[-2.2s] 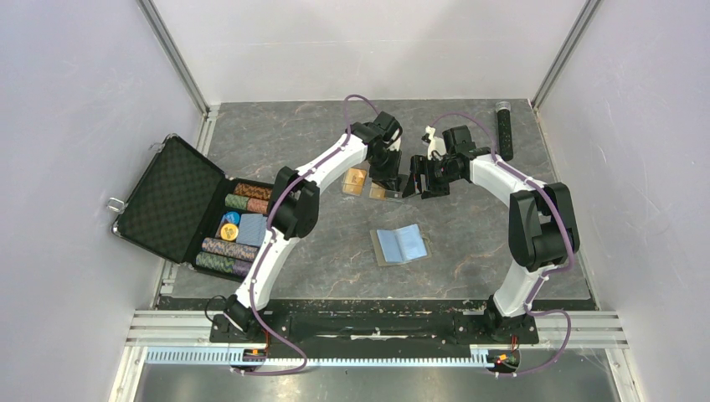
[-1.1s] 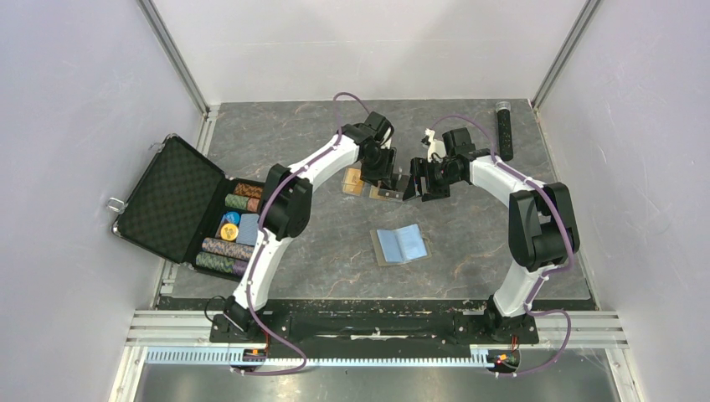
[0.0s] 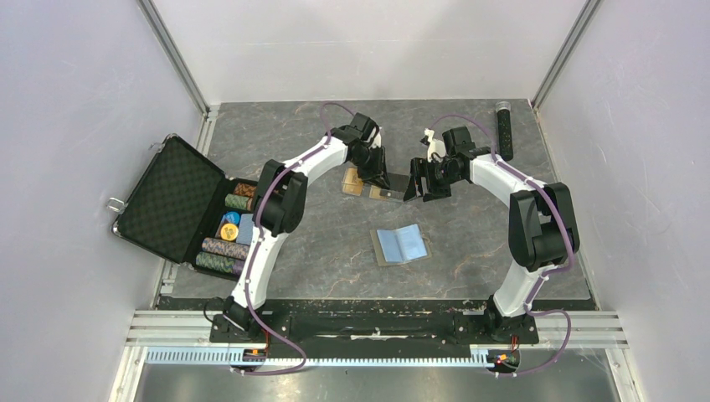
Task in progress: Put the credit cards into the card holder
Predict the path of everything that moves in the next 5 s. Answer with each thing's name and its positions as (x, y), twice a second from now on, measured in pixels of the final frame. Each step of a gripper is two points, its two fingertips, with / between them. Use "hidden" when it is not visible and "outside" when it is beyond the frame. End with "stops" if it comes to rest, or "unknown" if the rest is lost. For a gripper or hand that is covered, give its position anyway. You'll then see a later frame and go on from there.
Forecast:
black credit card: (395, 184) (396, 183) (398, 182) (398, 178) (391, 172) (382, 167) (387, 170) (391, 180) (399, 209) (406, 234) (406, 241)
robot's left gripper: (384, 186)/(389, 185) (388, 184)/(388, 184) (396, 182)/(396, 182) (400, 188)/(400, 188) (387, 170)/(387, 170) (382, 176)/(382, 176) (392, 176)/(392, 176) (390, 184)/(394, 182) (379, 217)/(387, 215) (383, 240)/(391, 240) (378, 249)/(380, 249)
robot's right gripper: (405, 199)/(423, 199) (405, 199)/(423, 199) (405, 199)/(423, 199) (406, 197)/(424, 197) (404, 179)/(421, 178) (394, 177)/(405, 178) (393, 171)/(397, 172) (395, 177)/(395, 177) (404, 208)/(404, 208) (407, 238)/(407, 238) (410, 239)/(410, 239)

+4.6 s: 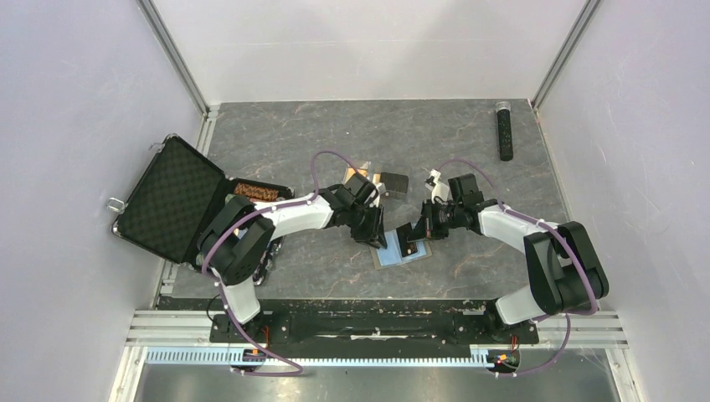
black credit card: (407, 240) (405, 242) (403, 244) (402, 245) (400, 245) (399, 245) (399, 245) (398, 246) stops
robot's right gripper: (409, 239)/(409, 239) (409, 241)/(409, 241) (405, 242)/(405, 242) (403, 244)/(403, 244) (401, 244)/(401, 244) (401, 243)/(401, 243) (402, 242)/(402, 242) (399, 244)/(399, 244) (398, 245)/(398, 245) (395, 246)/(395, 246) (391, 245)/(397, 246)

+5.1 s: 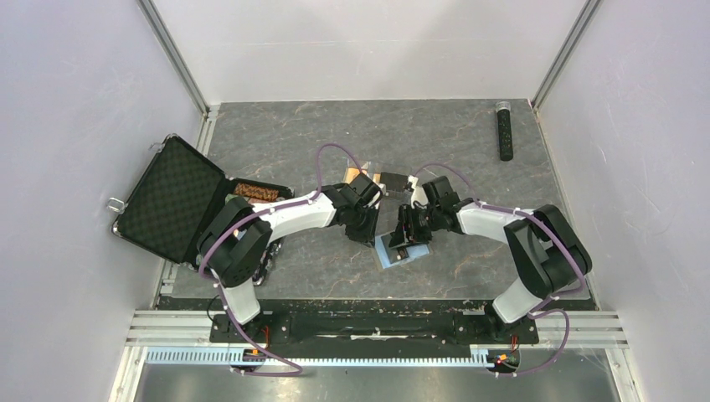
clear tray of gold and black cards: (375, 185) (375, 185) (375, 185) (375, 185) (375, 185) (375, 185) (375, 185) (375, 187) (373, 199) (370, 208) (367, 209)
robot's left gripper: (372, 244)/(373, 245) (375, 250)/(375, 250) (379, 252)/(379, 252) (380, 252)/(380, 252) (380, 248)/(380, 248) (369, 223)/(378, 225) (356, 194)/(368, 194) (352, 198)/(364, 198) (355, 194)/(367, 193) (362, 200)/(371, 199) (367, 213)/(375, 212)
robot's right gripper: (391, 245)/(399, 246) (392, 246)/(405, 245) (395, 250)/(402, 249) (390, 254)/(399, 254) (389, 255)/(406, 252) (391, 248)/(413, 243) (403, 210)/(426, 209) (402, 188)/(418, 189) (406, 193)/(409, 194) (398, 211)/(404, 212) (393, 213)/(400, 214)

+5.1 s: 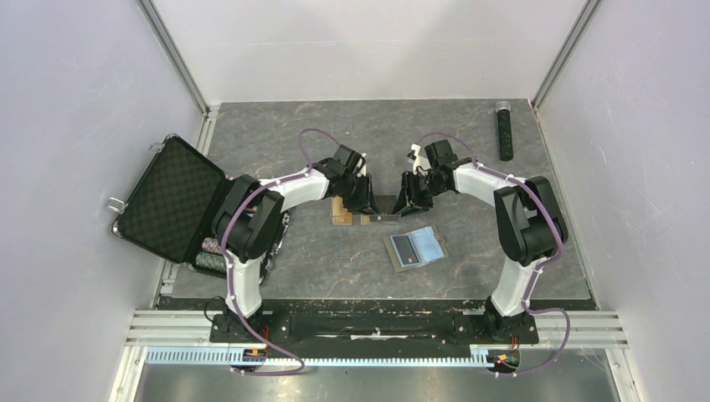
clear tray of gold and black cards: (366, 210) (367, 210) (367, 210) (367, 210) (367, 210) (370, 209) (374, 206) (378, 206) (384, 210) stops
robot's left gripper: (371, 213)/(377, 212) (381, 213)/(389, 212) (366, 194)/(377, 192) (322, 204)/(334, 202) (331, 210)/(334, 209) (340, 211)/(340, 211) (345, 212)/(346, 211) (346, 212)/(347, 212) (352, 213)/(352, 213) (357, 219)/(357, 218) (358, 220)/(358, 220)
robot's right gripper: (394, 213)/(400, 214) (394, 213)/(401, 214) (394, 208)/(412, 209) (386, 193)/(406, 191) (372, 200)/(388, 196) (366, 209)/(380, 206) (357, 212)/(370, 210) (352, 213)/(363, 211) (354, 214)/(369, 211) (370, 206)/(386, 203) (369, 213)/(382, 210)

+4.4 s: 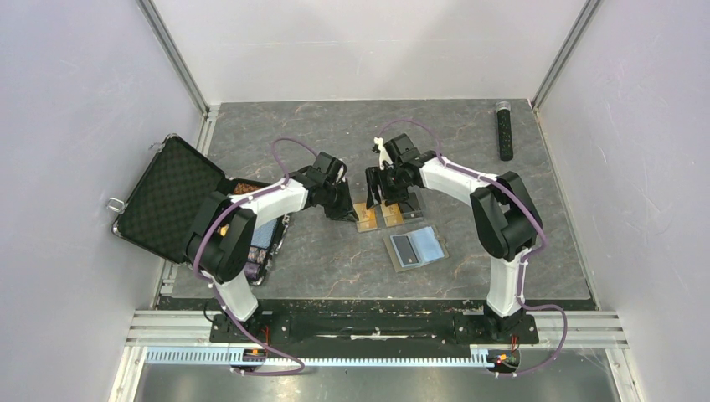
robot's right gripper: (369, 206)/(385, 203) (370, 210)/(385, 207) (371, 214)/(372, 214) (373, 213)/(373, 213) (372, 215)/(372, 215) (362, 218)/(362, 218) (361, 211)/(361, 211) (371, 217)/(381, 215) (373, 222)/(379, 221) stops

